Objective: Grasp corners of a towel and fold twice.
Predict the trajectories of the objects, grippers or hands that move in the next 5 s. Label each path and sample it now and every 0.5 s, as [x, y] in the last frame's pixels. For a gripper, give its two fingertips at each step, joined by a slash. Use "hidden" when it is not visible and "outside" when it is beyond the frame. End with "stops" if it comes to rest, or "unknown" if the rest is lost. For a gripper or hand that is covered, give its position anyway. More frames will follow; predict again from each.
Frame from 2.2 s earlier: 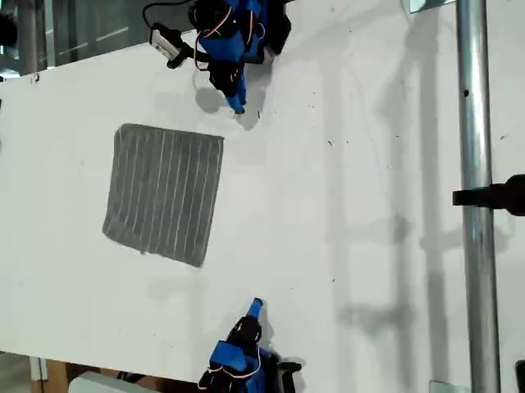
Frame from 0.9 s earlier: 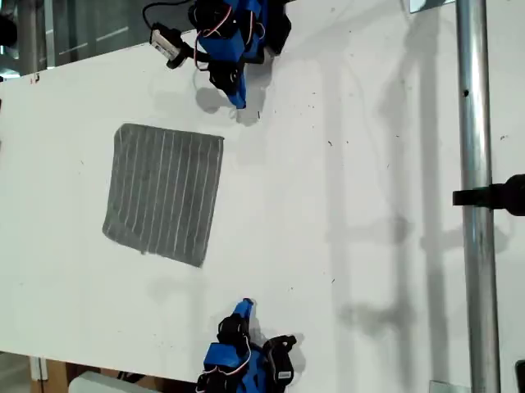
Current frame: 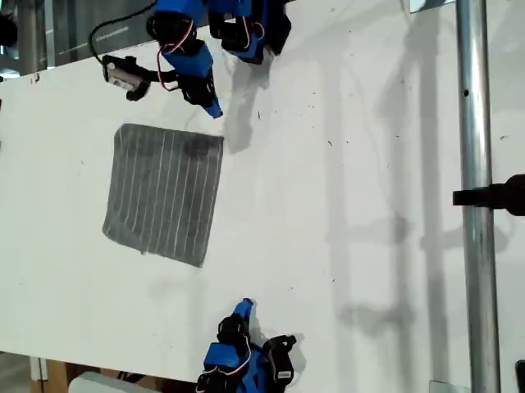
gray striped towel: [163, 193] [163, 193] [163, 193] [163, 193] [162, 192] [161, 192] [161, 192] [161, 192] [161, 192] [161, 192] [182, 193]
robot's left gripper: [248, 298]/[248, 298] [248, 298]/[248, 298] [248, 298]/[248, 298] [248, 298]/[248, 298] [248, 298]/[248, 298] [243, 298]/[243, 298] [217, 283]/[217, 284] [192, 258]/[179, 274] [191, 251]/[178, 268] [197, 251]/[188, 264] [201, 252]/[201, 252]
robot's right gripper: [216, 115]/[216, 115] [196, 140]/[190, 131] [200, 138]/[187, 119] [202, 139]/[190, 121] [204, 141]/[201, 136] [206, 143]/[206, 142] stops

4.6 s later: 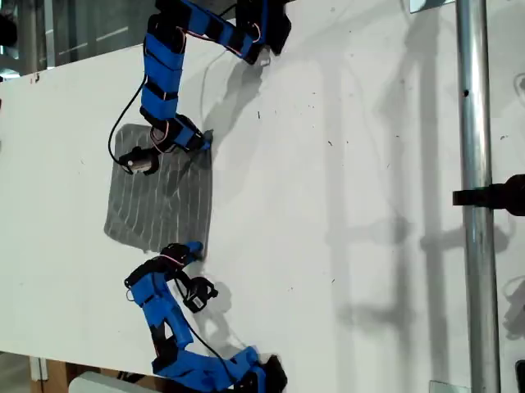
gray striped towel: [161, 192] [187, 193] [213, 194] [216, 193] [198, 186] [198, 185] [202, 189] [202, 192] [202, 192] [202, 191] [209, 173]
robot's left gripper: [197, 252]/[192, 259] [205, 251]/[204, 251] [241, 256]/[241, 256] [242, 265]/[242, 265] [187, 243]/[187, 243] [185, 243]/[185, 244] [207, 246]/[206, 246] [200, 255]/[197, 262] [198, 266]/[192, 283] [239, 279]/[234, 288] [246, 290]/[244, 294]
robot's right gripper: [206, 143]/[206, 143] [210, 141]/[210, 141] [247, 135]/[247, 135] [245, 130]/[245, 130] [182, 123]/[182, 123] [191, 126]/[191, 126] [218, 130]/[218, 129] [214, 130]/[212, 120] [201, 102]/[202, 80] [209, 113]/[214, 87] [203, 150]/[209, 133]

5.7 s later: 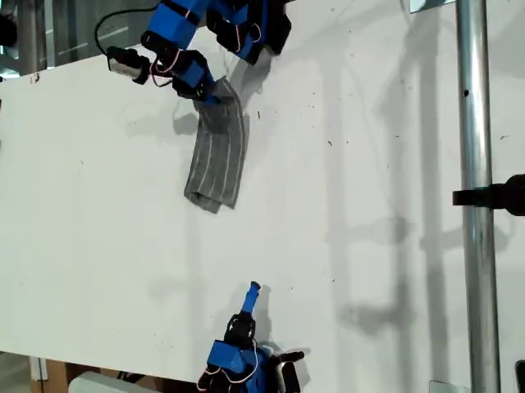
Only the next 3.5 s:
gray striped towel: [217, 148] [210, 173] [207, 181] [204, 179] [211, 184] stops
robot's left gripper: [255, 289]/[253, 293] [255, 288]/[253, 293] [257, 288]/[254, 293] [258, 288]/[256, 294] [259, 288]/[257, 294] [260, 289]/[258, 296] [261, 292]/[259, 302] [267, 300]/[262, 304]
robot's right gripper: [212, 101]/[212, 100] [193, 175]/[193, 174] [184, 199]/[186, 191] [143, 168]/[145, 162] [185, 196]/[184, 176] [162, 157]/[163, 128] [215, 112]/[226, 87] [231, 99]/[248, 70]

